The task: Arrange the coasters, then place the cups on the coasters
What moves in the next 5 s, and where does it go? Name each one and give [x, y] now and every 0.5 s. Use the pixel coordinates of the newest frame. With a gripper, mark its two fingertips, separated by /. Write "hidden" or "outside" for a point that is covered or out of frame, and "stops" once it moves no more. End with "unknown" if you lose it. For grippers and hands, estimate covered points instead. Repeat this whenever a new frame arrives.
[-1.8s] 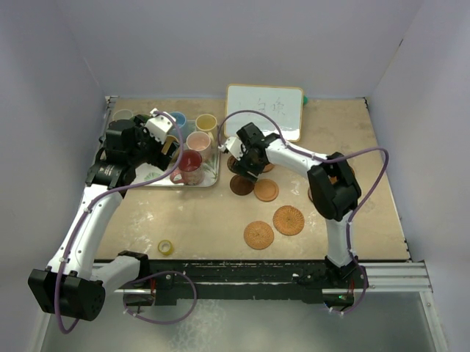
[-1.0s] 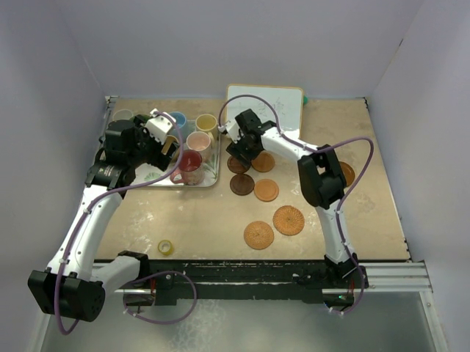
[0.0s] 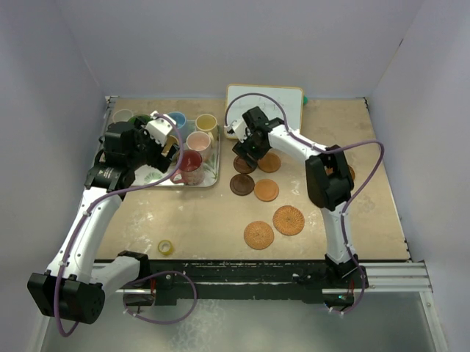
robot's right gripper: [250, 166]/[261, 153] [244, 181]/[253, 166] [245, 191]/[252, 175] [247, 196]/[253, 181] [248, 198]/[253, 183] [243, 196]/[247, 180] [238, 203]/[241, 188] [241, 206]/[243, 191] [243, 208]/[245, 193] [246, 210]/[248, 195] [252, 205]/[254, 190]

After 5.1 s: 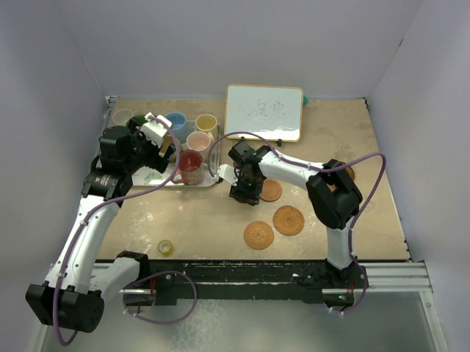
robot's right gripper: [252, 204]/[254, 190] [249, 204]/[252, 189] [250, 201]/[254, 187] [250, 199]/[254, 185] [250, 195]/[256, 177] [268, 201]/[275, 184] [287, 216]/[294, 198] [310, 200]/[324, 188] [325, 189]/[339, 182] [326, 193]/[339, 188] [326, 193]/[337, 189]

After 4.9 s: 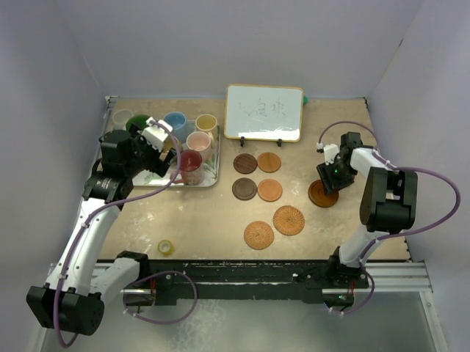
large brown ringed coaster: [323, 194] [321, 192] [313, 186] [304, 176] [299, 167] stops
large brown ringed coaster: hidden hidden [340, 174] [340, 174] [340, 174] [340, 174] [340, 174] [340, 174] [340, 174] [337, 181] [319, 188]
robot's right gripper: [326, 193]/[337, 189] [327, 191]/[335, 188] [316, 185]/[323, 182] [307, 171]/[313, 167] [302, 164]/[309, 160] [298, 162]/[311, 156] [322, 163]/[339, 157] [325, 178]/[340, 172] [326, 179]/[337, 174] [324, 187]/[331, 181] [306, 196]/[312, 190]

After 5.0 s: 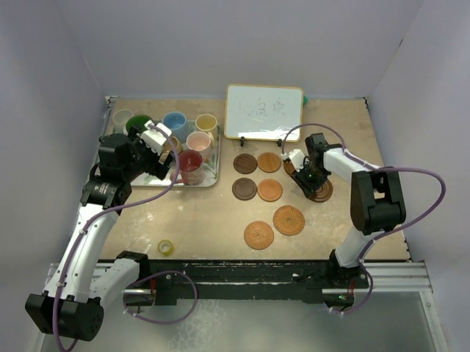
large brown ringed coaster: [318, 188] [311, 192] [304, 194] [303, 194] [303, 194] [303, 194] hidden hidden hidden [303, 194] [303, 194]
woven rattan coaster: [289, 220] [289, 220] [289, 220] [289, 220] [289, 220] [292, 221] [301, 224] [310, 226] [323, 212] [335, 198] [337, 185]
robot's right gripper: [306, 197]/[312, 190] [297, 203]/[302, 196] [293, 203]/[298, 196] [292, 204]/[299, 195] [291, 204]/[301, 189] [282, 221]/[287, 205] [291, 227]/[293, 214] [311, 229]/[313, 217] [334, 226]/[338, 214] [342, 206]/[348, 197] [335, 177]/[344, 169]

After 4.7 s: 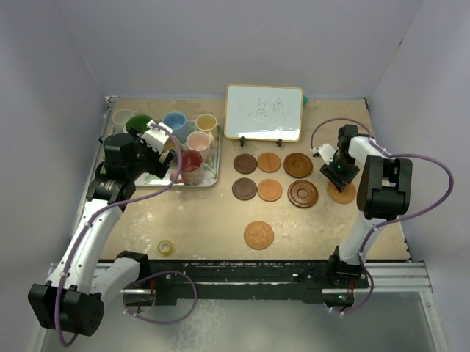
woven rattan coaster: [342, 191] [333, 178] [325, 165] [328, 164] stops
woven rattan coaster: [258, 235] [258, 235] [258, 235] [258, 235] [258, 235] [258, 235] [258, 235] [258, 235] [258, 235] [264, 234] [281, 231]
robot's left gripper: [146, 142]/[169, 158] [146, 143]/[169, 159] [145, 143]/[169, 159] [145, 142]/[169, 158] [145, 142]/[169, 158] [145, 142]/[169, 158] [138, 142]/[164, 157] [130, 138]/[159, 151] [130, 139]/[159, 153] [133, 141]/[161, 155] [133, 142]/[162, 156]
robot's right gripper: [339, 191]/[347, 182] [330, 169]/[339, 163] [324, 164]/[333, 158] [328, 163]/[338, 157] [327, 162]/[340, 154] [316, 160]/[332, 148] [273, 215]/[280, 191] [261, 228]/[263, 204] [257, 234]/[256, 213] [259, 234]/[258, 215] [284, 228]/[285, 210]

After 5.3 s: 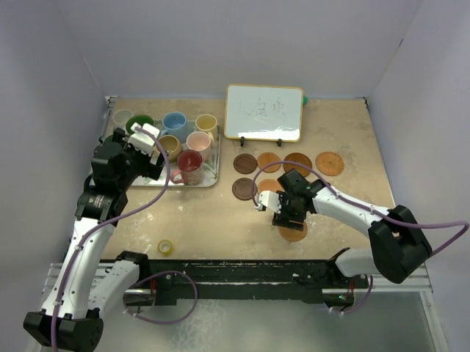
woven rattan coaster: [292, 229] [307, 226] [319, 222] [329, 219] [338, 211] [337, 193] stops
robot's left gripper: [133, 142]/[161, 156] [133, 142]/[161, 156] [132, 142]/[161, 156] [132, 142]/[161, 156] [134, 142]/[162, 157] [134, 142]/[162, 157] [134, 143]/[163, 157] [134, 143]/[163, 158] [133, 143]/[161, 157] [140, 144]/[167, 157] [112, 132]/[140, 135]
robot's right gripper: [293, 227]/[295, 209] [305, 225]/[308, 208] [324, 222]/[329, 206] [336, 217]/[343, 204] [337, 208]/[347, 198] [335, 191]/[346, 181] [334, 191]/[345, 181] [329, 190]/[340, 181] [329, 177]/[344, 167] [309, 171]/[328, 159] [304, 178]/[322, 165]

